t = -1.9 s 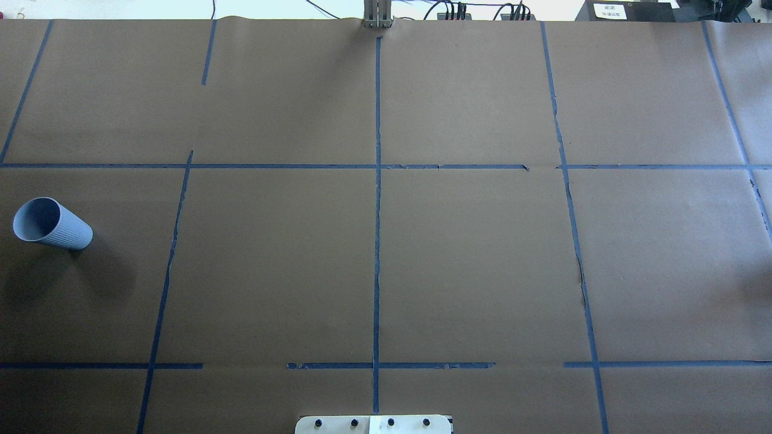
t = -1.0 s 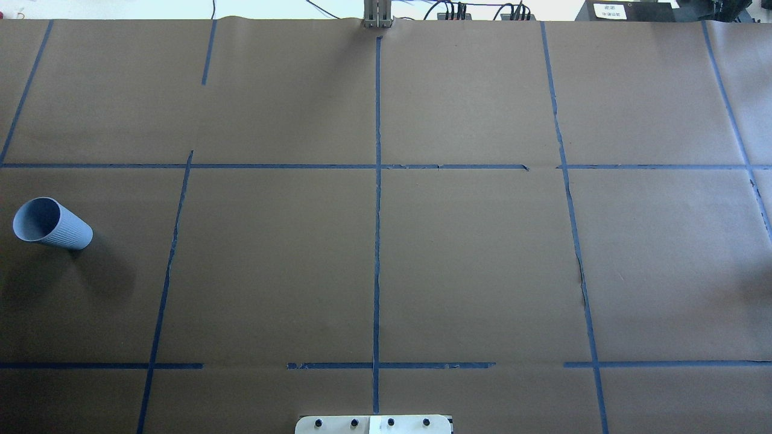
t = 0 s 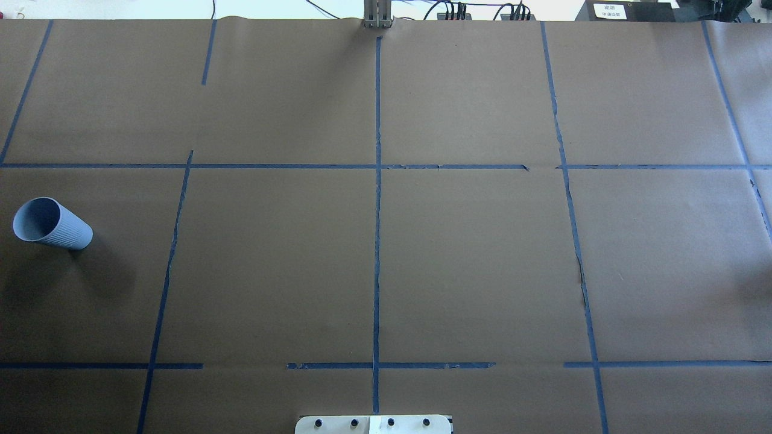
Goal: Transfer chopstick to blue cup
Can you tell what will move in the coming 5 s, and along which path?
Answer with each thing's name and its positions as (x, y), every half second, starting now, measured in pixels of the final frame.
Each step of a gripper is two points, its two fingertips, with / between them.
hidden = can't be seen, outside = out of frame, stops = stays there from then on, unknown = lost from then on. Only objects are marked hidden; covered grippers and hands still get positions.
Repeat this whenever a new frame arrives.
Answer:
blue ribbed cup: (53, 224) (53, 224) (53, 224) (53, 224) (52, 227) (55, 222) (118, 215) (249, 215) (340, 216) (371, 222) (377, 228)
robot's left gripper: outside outside outside/(31, 209) outside/(43, 225) (15, 235)/(39, 232) (29, 232)/(31, 231) (65, 196)/(67, 196) (225, 212)/(227, 211) (328, 227)/(330, 227) (355, 232)/(356, 231) (358, 237)/(360, 236)

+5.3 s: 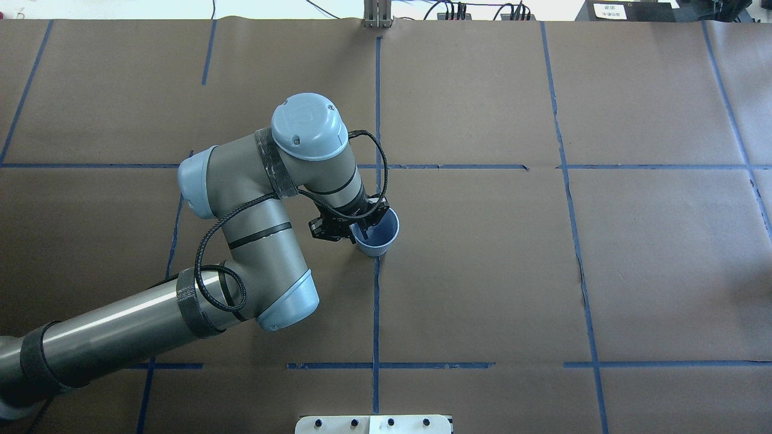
robot's left gripper: (354, 238)/(361, 235) (338, 231)/(378, 215) (289, 220)/(340, 198) (224, 197)/(281, 178) (217, 192)/(275, 173) (219, 191)/(277, 173) (220, 192)/(277, 173) (220, 195)/(277, 177) (221, 197)/(278, 178) (223, 201)/(281, 182) (225, 202)/(282, 184)

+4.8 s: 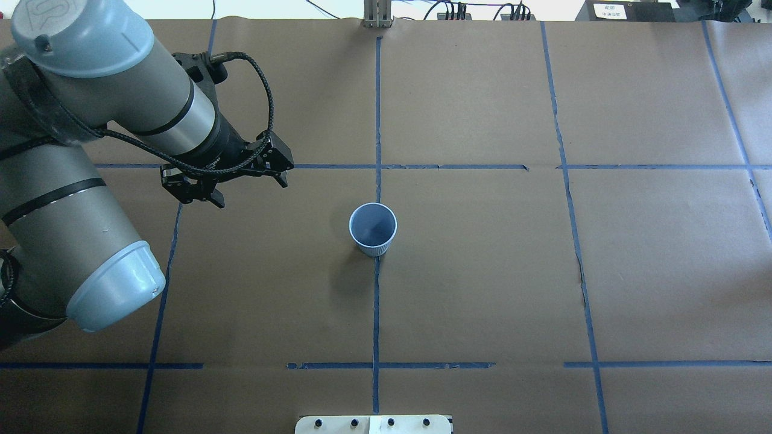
pink chopstick: hidden hidden hidden hidden hidden hidden (612, 93) (519, 118) (417, 146) (383, 183) (378, 192)
robot's left gripper: (224, 201)/(281, 183) (227, 206)/(284, 188) (227, 207)/(284, 189) (227, 207)/(284, 189) (225, 206)/(282, 189) (191, 204)/(249, 192) (109, 175)/(168, 175) (8, 148)/(69, 159) outside/(19, 157) outside/(12, 160) outside/(12, 160)
robot's right gripper: outside outside outside outside outside outside (642, 30)/(650, 31) (491, 71)/(498, 72) (400, 116)/(407, 116) (374, 155)/(380, 155) (361, 166)/(378, 166)

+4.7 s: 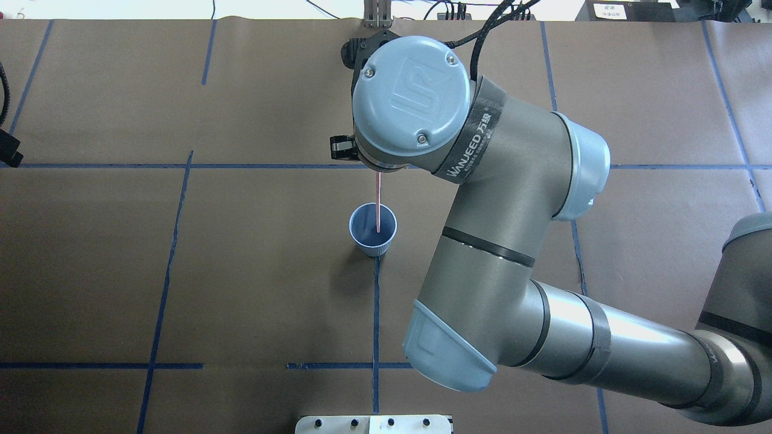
robot's left gripper: outside/(12, 160) outside/(13, 160) outside outside outside outside outside outside outside outside outside
robot's right gripper: (370, 162)/(378, 161) (351, 167)/(386, 167) (401, 147)/(462, 148) (584, 125)/(641, 115) outside outside outside outside outside stops

